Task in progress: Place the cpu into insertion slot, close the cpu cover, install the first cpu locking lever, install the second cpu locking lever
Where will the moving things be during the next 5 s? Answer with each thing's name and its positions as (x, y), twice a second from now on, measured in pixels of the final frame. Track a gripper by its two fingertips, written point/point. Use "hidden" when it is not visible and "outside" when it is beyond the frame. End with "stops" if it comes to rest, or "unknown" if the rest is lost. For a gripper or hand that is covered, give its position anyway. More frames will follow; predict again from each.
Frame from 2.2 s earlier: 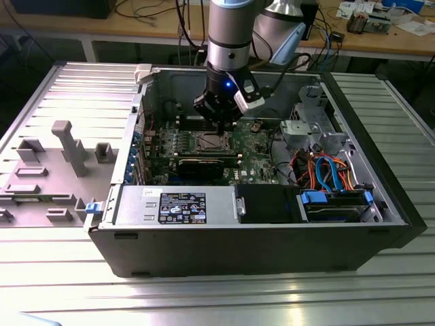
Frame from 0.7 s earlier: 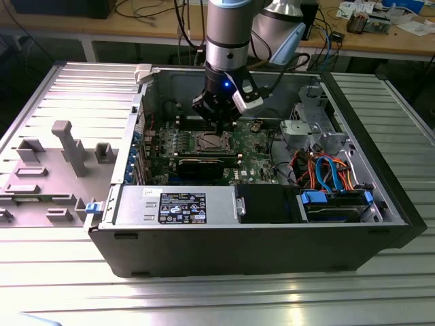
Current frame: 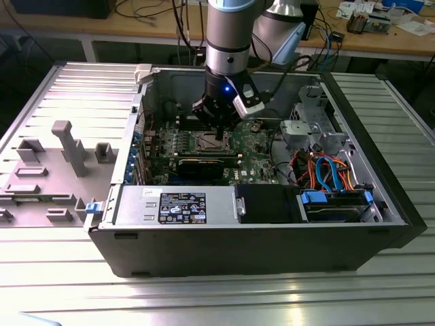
gripper: (219, 138)/(219, 138) (219, 140)/(219, 140) (219, 139)/(218, 139) (217, 142)/(217, 142) (212, 143)/(211, 143) (210, 143)/(210, 143) (210, 143)/(210, 143) (210, 143)/(210, 143) (209, 145)/(209, 145) (206, 146)/(206, 146) (202, 147)/(202, 147)

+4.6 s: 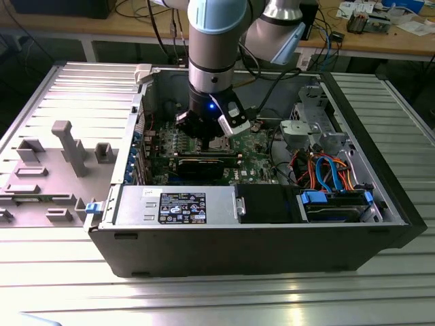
gripper: (205, 146)/(205, 146) (201, 147)/(201, 147) (199, 148)/(199, 148) (195, 151)/(195, 151) stops

